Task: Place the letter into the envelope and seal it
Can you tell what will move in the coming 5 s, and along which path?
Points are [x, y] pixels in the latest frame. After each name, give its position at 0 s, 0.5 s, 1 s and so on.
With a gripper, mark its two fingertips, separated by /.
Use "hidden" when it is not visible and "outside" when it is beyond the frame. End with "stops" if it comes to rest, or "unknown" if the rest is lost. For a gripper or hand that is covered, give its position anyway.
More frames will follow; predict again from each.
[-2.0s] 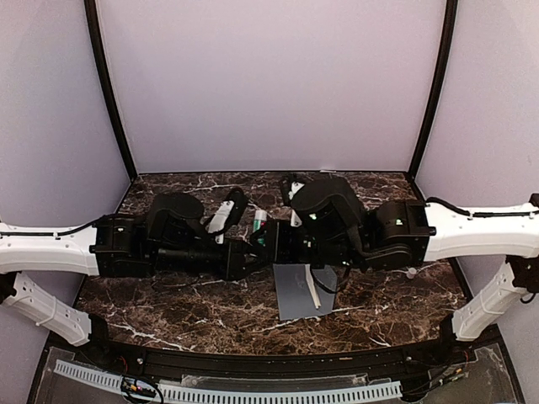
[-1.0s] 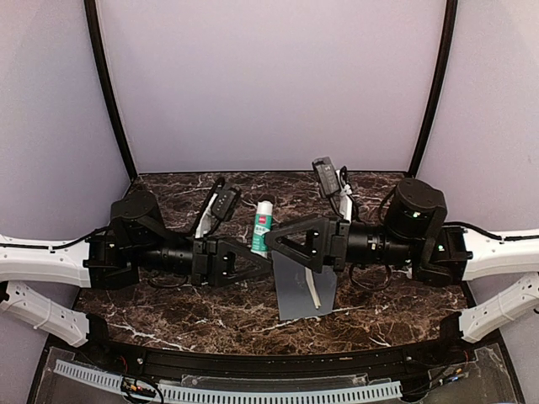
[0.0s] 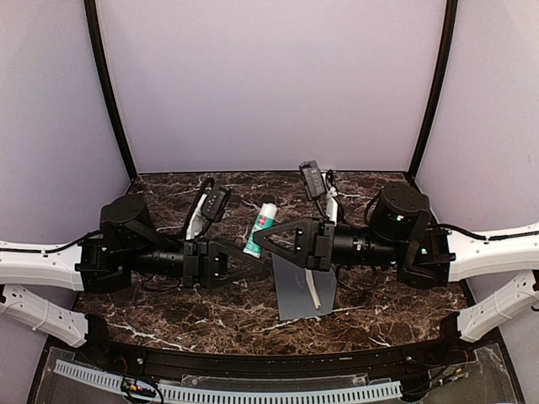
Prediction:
green and white glue stick: [260, 231] [253, 235] [248, 243] [247, 240] [251, 239] [265, 241] [266, 247] [259, 245] [258, 249] [255, 243] [264, 242]
robot's left gripper: [264, 261]/[262, 263] [253, 260]/[257, 261] [246, 267]/[252, 269] [246, 262]/[251, 263] [255, 270]/[257, 271] [271, 274]/[271, 275] [271, 277]/[271, 278] [261, 271]/[265, 272] [258, 273]/[264, 274] [258, 271]/[263, 272] [270, 275]/[269, 278]
robot's right gripper: [254, 238]/[255, 237] [246, 239]/[251, 239] [241, 248]/[248, 249] [249, 245]/[268, 247] [260, 239]/[272, 241] [263, 241]/[265, 241] [264, 243]/[264, 243] [253, 241]/[258, 242] [253, 245]/[259, 247] [267, 239]/[282, 244] [277, 246]/[277, 245]

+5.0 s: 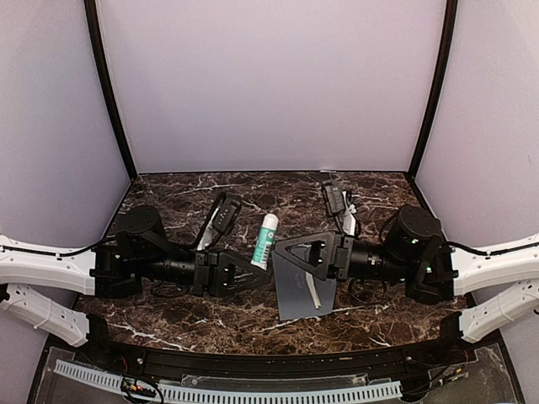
green and white glue stick: [264, 242] [270, 251] [270, 250] [260, 249] [257, 242] [256, 233] [253, 230] [253, 232] [254, 233] [248, 232] [249, 244]
robot's left gripper: [270, 276]/[269, 279] [274, 284]/[272, 287] [275, 282]/[274, 284] [266, 272]/[270, 273] [258, 276]/[263, 277] [265, 263]/[268, 264] [262, 262]/[263, 263] [265, 267]/[264, 269] [264, 265]/[265, 267] [251, 260]/[256, 261] [248, 263]/[259, 265]
robot's right gripper: [276, 247]/[276, 246] [271, 248]/[268, 245] [268, 247]/[267, 246] [254, 242]/[259, 243] [252, 249]/[258, 250] [268, 244]/[280, 246] [269, 239]/[276, 238] [250, 235]/[252, 234] [250, 233]/[251, 233] [240, 232]/[246, 233] [243, 241]/[248, 242]

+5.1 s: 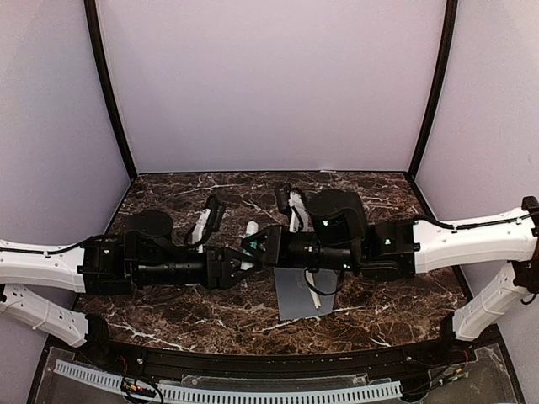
green and white glue stick: [249, 246] [254, 237] [254, 233] [252, 231] [245, 240] [242, 237] [248, 238] [254, 241] [254, 242] [247, 239] [242, 236]
robot's left gripper: [247, 261]/[261, 263] [259, 266]/[262, 270] [260, 262]/[259, 263] [259, 261]/[259, 261] [248, 263]/[252, 263] [245, 261]/[248, 261] [252, 263]/[252, 264] [259, 273]/[257, 275] [257, 268]/[258, 270] [252, 271]/[257, 272] [245, 262]/[249, 262]
robot's right gripper: [244, 243]/[249, 245] [249, 234]/[252, 235] [250, 231]/[251, 231] [249, 231]/[251, 232] [238, 236]/[245, 237] [246, 245]/[266, 246] [253, 233]/[265, 234] [250, 237]/[252, 236] [249, 237]/[252, 237] [245, 242]/[252, 243] [251, 245]/[269, 247]

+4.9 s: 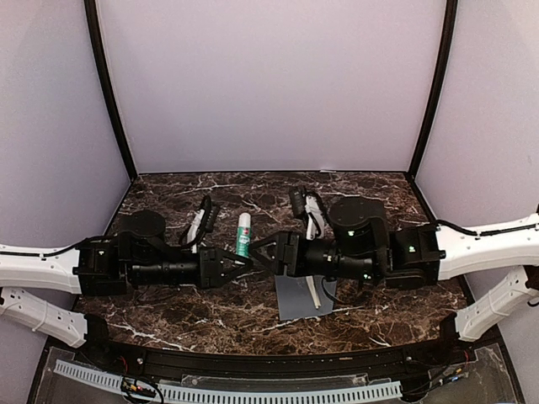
green and white glue stick: [243, 237] [240, 227] [244, 231] [245, 232] [247, 235] [256, 239] [259, 252] [253, 262] [252, 264] [247, 247] [239, 223]
robot's left gripper: [247, 264]/[252, 265] [249, 257]/[249, 259] [253, 262]/[252, 265] [254, 262]/[252, 265] [256, 264]/[255, 267] [254, 261]/[252, 269] [253, 247]/[254, 250] [256, 248]/[257, 249] [258, 249]/[258, 249] [251, 222]/[252, 221] [236, 206]/[236, 203]
robot's right gripper: [250, 248]/[268, 249] [249, 239]/[259, 239] [246, 241]/[253, 240] [238, 247]/[244, 245] [236, 250]/[240, 249] [247, 246]/[251, 245] [250, 268]/[253, 265] [243, 278]/[246, 275] [244, 278]/[247, 275] [245, 257]/[255, 256] [241, 233]/[245, 242]

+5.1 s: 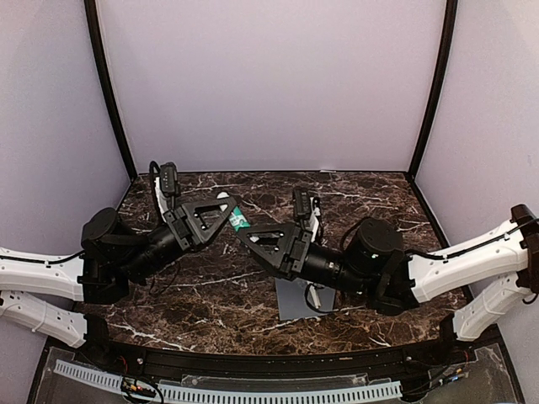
green and white glue stick: [237, 217] [234, 219] [234, 214] [250, 212] [274, 213] [285, 229] [286, 244] [284, 252] [284, 252] [279, 244] [278, 242]
robot's left gripper: [235, 204]/[235, 201] [233, 204]/[232, 202] [229, 202]/[228, 199] [234, 216]/[236, 209] [238, 226]/[241, 221] [257, 244]/[261, 239] [269, 247]/[271, 243] [278, 252]/[279, 249] [278, 251]/[279, 249] [273, 242]/[274, 240] [272, 240]/[272, 238]
robot's right gripper: [239, 233]/[241, 243] [233, 218]/[232, 229] [227, 216]/[226, 221] [248, 204]/[248, 208] [266, 221]/[269, 224] [281, 234]/[282, 235] [281, 249]/[282, 249] [281, 260]/[282, 259] [281, 258]/[281, 257] [288, 249]/[289, 251] [279, 247]/[280, 249]

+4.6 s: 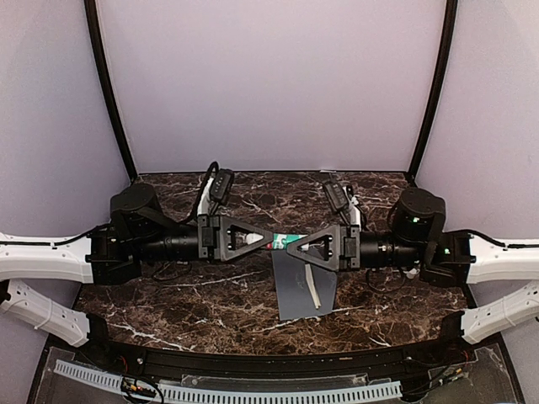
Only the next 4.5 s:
green and white glue stick: [277, 242] [278, 242] [278, 243] [279, 243] [318, 250] [328, 279] [326, 281] [318, 284] [315, 284] [313, 280]
robot's left gripper: [272, 239]/[272, 237] [272, 241]/[272, 239] [271, 239]/[270, 237] [270, 242]/[271, 238] [241, 230]/[251, 224] [264, 253]/[275, 256] [281, 265]/[288, 268] [287, 278]/[291, 280] stops
robot's right gripper: [288, 248]/[289, 250] [277, 247]/[278, 248] [273, 245]/[274, 246] [275, 245]/[277, 246] [316, 253]/[321, 254] [322, 282]/[329, 282] [318, 280]/[324, 281] [312, 287]/[319, 288] [309, 284]/[316, 285] [306, 283]/[313, 285]

